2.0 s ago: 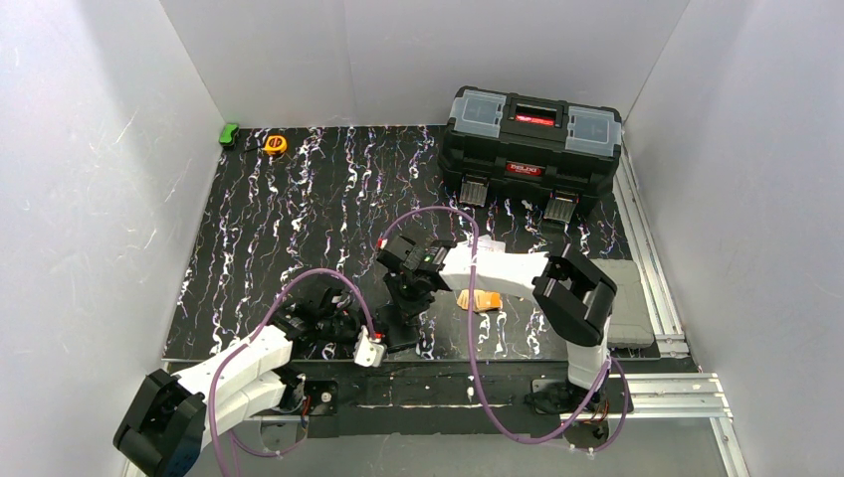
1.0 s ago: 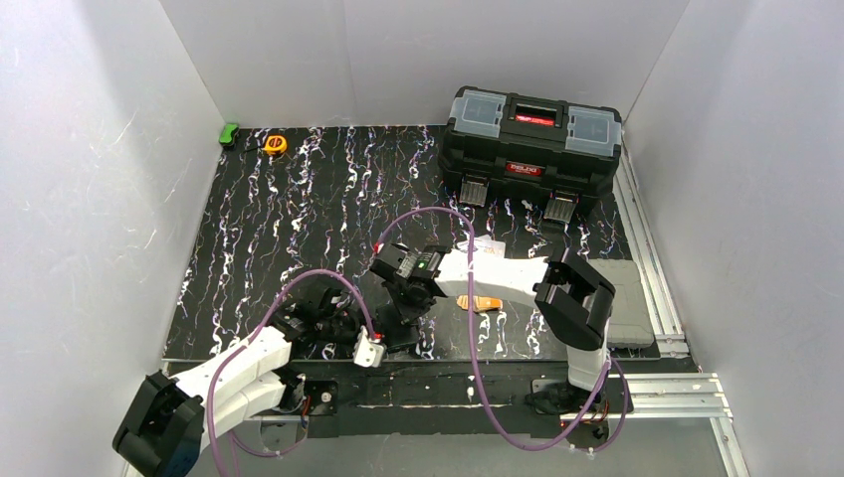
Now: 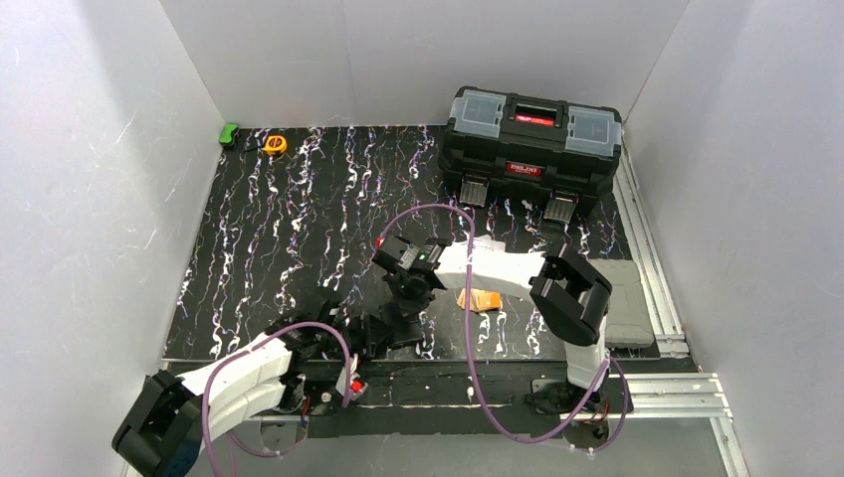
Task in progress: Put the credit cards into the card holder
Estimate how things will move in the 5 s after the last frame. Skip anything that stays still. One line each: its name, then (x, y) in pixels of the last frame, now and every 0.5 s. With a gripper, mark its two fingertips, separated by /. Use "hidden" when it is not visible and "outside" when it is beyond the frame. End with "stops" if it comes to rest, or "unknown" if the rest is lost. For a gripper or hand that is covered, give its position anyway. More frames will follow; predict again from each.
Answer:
right gripper: (402, 314)/(413, 314) (399, 313)/(410, 314) (396, 313)/(407, 314) (394, 315)/(404, 316) (390, 318)/(400, 319) (385, 323)/(396, 323) (380, 327)/(392, 325) (376, 327)/(387, 325) (374, 329)/(387, 326) (374, 334)/(388, 333) (385, 335)/(398, 334)

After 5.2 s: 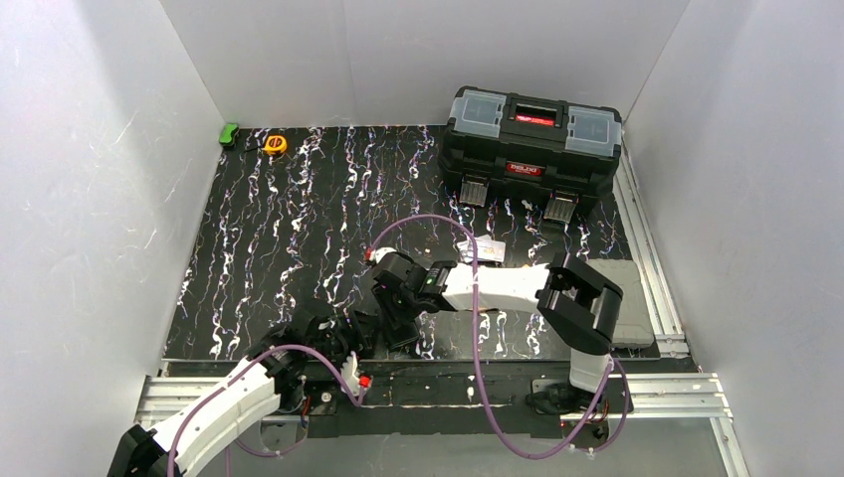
black card holder: (398, 325) (407, 327) (410, 329) (412, 330) (419, 332) (417, 332) (411, 325) (406, 317) (406, 308) stops
left gripper: (378, 336)/(372, 316) (378, 336)/(373, 317) (380, 335)/(373, 316) (395, 335)/(388, 314) (406, 332)/(398, 309) (393, 337)/(379, 317) (400, 343)/(387, 322) (408, 349)/(396, 328) (411, 332)/(395, 312) (393, 316)/(384, 298) (398, 319)/(389, 302)
right gripper: (390, 335)/(402, 333) (398, 332)/(410, 331) (401, 328)/(413, 328) (403, 328)/(415, 328) (418, 328)/(430, 327) (419, 327)/(431, 325) (415, 319)/(426, 318) (411, 312)/(421, 311) (412, 306)/(422, 306) stops

